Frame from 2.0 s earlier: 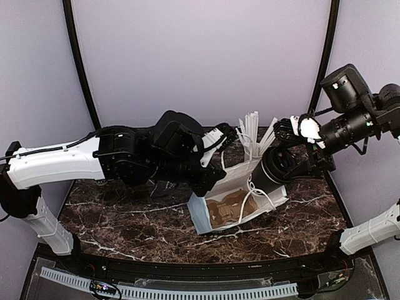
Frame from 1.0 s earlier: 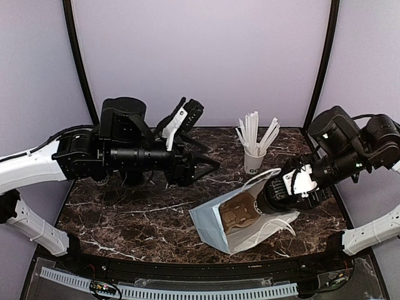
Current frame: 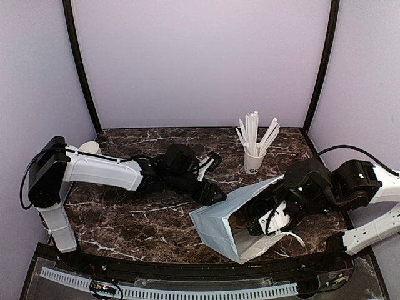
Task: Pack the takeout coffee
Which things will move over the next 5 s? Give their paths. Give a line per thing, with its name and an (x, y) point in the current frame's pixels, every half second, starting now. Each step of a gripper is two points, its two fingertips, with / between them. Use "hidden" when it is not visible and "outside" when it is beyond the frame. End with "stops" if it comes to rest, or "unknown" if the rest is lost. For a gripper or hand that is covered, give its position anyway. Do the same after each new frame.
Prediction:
light blue paper bag: (241, 222) (242, 223) (242, 223) (241, 220) (236, 214) (229, 204) (226, 201) (223, 199) (225, 200) (238, 206) (252, 207)
black lidded coffee cup: (258, 211) (251, 216) (248, 217) (245, 214) (238, 210) (235, 204) (232, 200) (227, 197) (228, 197) (236, 201) hidden
brown cardboard cup carrier: (239, 216) (238, 218) (237, 218) (236, 217) (231, 216) (228, 214) (225, 214) (224, 214) hidden hidden hidden
robot's left gripper: (214, 191)/(225, 197) (215, 190)/(225, 196) (214, 192)/(224, 198) (214, 193)/(224, 198) (213, 192)/(223, 197) (202, 193)/(212, 197) (194, 189)/(205, 194) (188, 187)/(199, 192) (183, 185)/(194, 189) (182, 185)/(193, 191) (184, 160)/(194, 166)
robot's right gripper: (266, 219)/(257, 197) (260, 222)/(251, 201) (258, 221)/(250, 200) (255, 219)/(247, 198) (249, 216)/(242, 194) (240, 211)/(235, 190) (236, 211)/(231, 191) (228, 210)/(225, 191) (229, 207)/(227, 188) (238, 208)/(234, 189) (239, 200)/(234, 176)

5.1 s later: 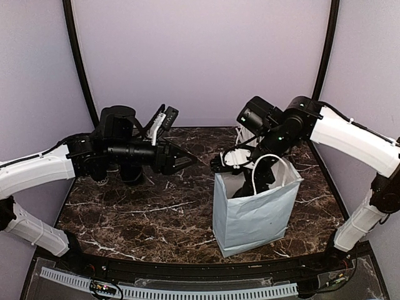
light blue paper bag: (254, 208) (254, 207) (254, 206) (247, 203) (213, 191) (218, 205) (229, 226) (233, 229) (231, 216) stops
black lidded coffee cup: hidden hidden (266, 208) (258, 205) (223, 193) (225, 203) (234, 217) (235, 217) (231, 210) stops
brown cardboard cup carrier: hidden hidden hidden hidden hidden (205, 216) (216, 225) (218, 226) (220, 219) stops
robot's left gripper: (187, 154)/(196, 161) (211, 164)/(221, 173) (227, 159)/(235, 167) (231, 166)/(232, 167) (192, 159)/(193, 159) (204, 188)/(205, 189) (212, 221)/(212, 223) (214, 217)/(214, 218) (217, 201)/(217, 202) (218, 197)/(218, 198) (216, 196)/(217, 196)
robot's right gripper: (241, 198)/(235, 174) (242, 185)/(236, 160) (264, 152)/(262, 123) (297, 108)/(305, 88) (299, 115)/(308, 98) (296, 121)/(304, 104) (292, 124)/(299, 107) (287, 107)/(290, 92) (264, 197)/(255, 181) (257, 225)/(247, 212) (249, 203)/(241, 188)

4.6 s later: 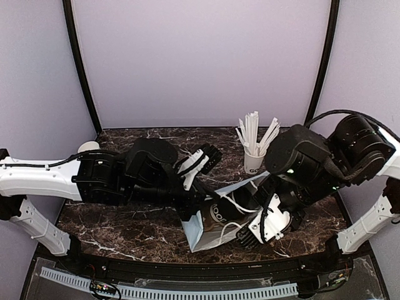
light blue paper bag: (228, 213) (228, 215) (228, 216) (225, 213) (226, 205) (226, 196) (229, 197) (238, 213) (240, 213) (240, 212) (213, 196)
black lidded coffee cup: (229, 209) (229, 210) (228, 210) (227, 207) hidden hidden hidden hidden (251, 214) (250, 213) (223, 198)
brown cardboard cup carrier: (221, 217) (221, 218) (221, 217) (220, 215) hidden hidden hidden hidden hidden hidden (194, 207)
robot's left gripper: (217, 196)/(218, 197) (216, 195)/(217, 196) (217, 198)/(218, 199) (215, 195)/(215, 196) (212, 178)/(213, 178) (211, 175)/(212, 175) (212, 172)/(213, 172) (211, 171)/(213, 171) (209, 168)/(216, 171) (220, 169)/(227, 175) (203, 172)/(204, 173)
robot's right gripper: (257, 223)/(246, 209) (248, 213)/(241, 201) (244, 218)/(239, 211) (242, 215)/(231, 197) (242, 211)/(229, 187) (241, 204)/(233, 185) (238, 190)/(230, 172) (238, 167)/(230, 144) (247, 142)/(244, 110) (269, 111)/(275, 80) (275, 110)/(282, 82)

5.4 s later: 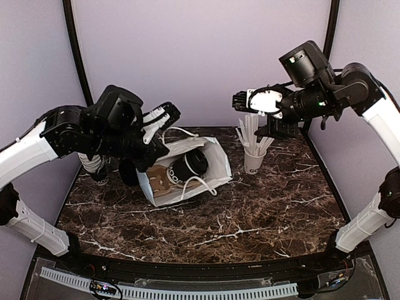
light blue paper bag: (185, 171) (202, 192) (209, 201) (212, 204) (212, 202) (209, 200) (202, 197) (200, 198) (198, 201) (200, 204) (214, 206)
black lidded coffee cup: (187, 167) (203, 186) (210, 193) (214, 195) (216, 195) (212, 193) (205, 191) (202, 192) hidden hidden (203, 203)
brown cardboard cup carrier: (170, 178) (192, 192) (200, 198) (203, 201) (206, 203) (203, 200) hidden hidden hidden hidden hidden
robot's left gripper: (168, 152)/(169, 152) (192, 180)/(193, 180) (198, 184)/(198, 185) (203, 184)/(204, 185) (207, 183)/(208, 183) (205, 184)/(205, 185) (201, 186)/(201, 186) (202, 189)/(203, 190) (200, 191)/(200, 192) (197, 192)/(198, 193) (200, 190)/(200, 191)
robot's right gripper: (256, 134)/(257, 109) (235, 195)/(230, 183) (229, 207)/(220, 192) (232, 200)/(222, 186) (236, 199)/(223, 186) (241, 197)/(221, 180) (232, 194)/(216, 176) (231, 198)/(212, 182) (217, 193)/(207, 186) (215, 198)/(208, 193) (212, 205)/(206, 197)

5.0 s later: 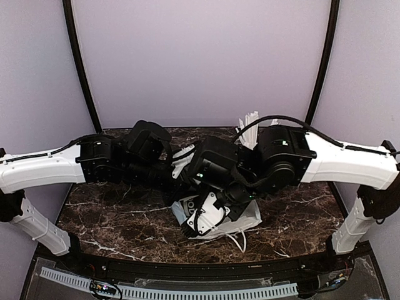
light blue paper bag: (214, 206) (214, 204) (213, 202) (212, 200) (207, 198) (198, 196) (200, 201) (206, 213) (203, 212) (203, 211) (206, 210)
black lidded coffee cup: (203, 203) (211, 197) (211, 196) (210, 196) (209, 196) hidden hidden hidden hidden hidden hidden
robot's left gripper: (200, 190)/(201, 191) (199, 183)/(199, 184) (201, 184)/(201, 185) (196, 180)/(197, 180) (196, 180)/(196, 180) (193, 184)/(194, 184) (193, 180)/(193, 180) (194, 192)/(195, 192) (189, 192)/(193, 189) (182, 187)/(189, 185) (174, 162)/(180, 162)
robot's right gripper: (212, 205)/(205, 198) (235, 213)/(226, 203) (221, 206)/(213, 190) (226, 205)/(218, 189) (221, 207)/(210, 185) (213, 210)/(203, 189) (214, 208)/(202, 186) (224, 227)/(210, 207) (214, 233)/(201, 210) (212, 232)/(202, 217) (213, 227)/(204, 211)

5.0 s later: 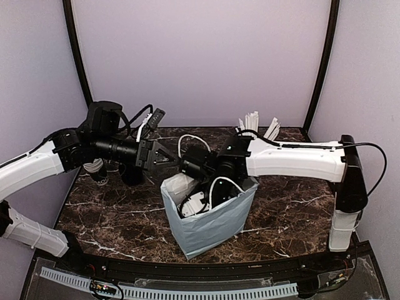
light blue paper bag: (206, 210) (204, 209) (204, 209) (204, 209) (204, 209) (204, 208) (203, 207) (198, 194) (174, 161) (187, 176) (196, 188)
black lidded coffee cup: hidden (204, 169) (224, 169) (267, 197) (289, 213) (289, 217) (289, 219) (289, 224) stops
robot's left gripper: (174, 161)/(180, 162) (160, 140)/(164, 143) (158, 140)/(163, 143) (173, 159)/(179, 163) (186, 177)/(191, 182) (180, 167)/(188, 174) (181, 151)/(188, 155) (183, 126)/(184, 127) (163, 96)/(164, 96) (160, 100)/(161, 100) (161, 106)/(162, 107)
robot's right gripper: (211, 225)/(202, 209) (202, 188)/(193, 165) (220, 134)/(218, 106) (289, 200)/(285, 182) (286, 227)/(277, 210) (260, 190)/(250, 158) (229, 203)/(211, 168) (204, 145)/(204, 144) (191, 119)/(191, 119) (186, 124)/(186, 123) (185, 124)/(185, 124)

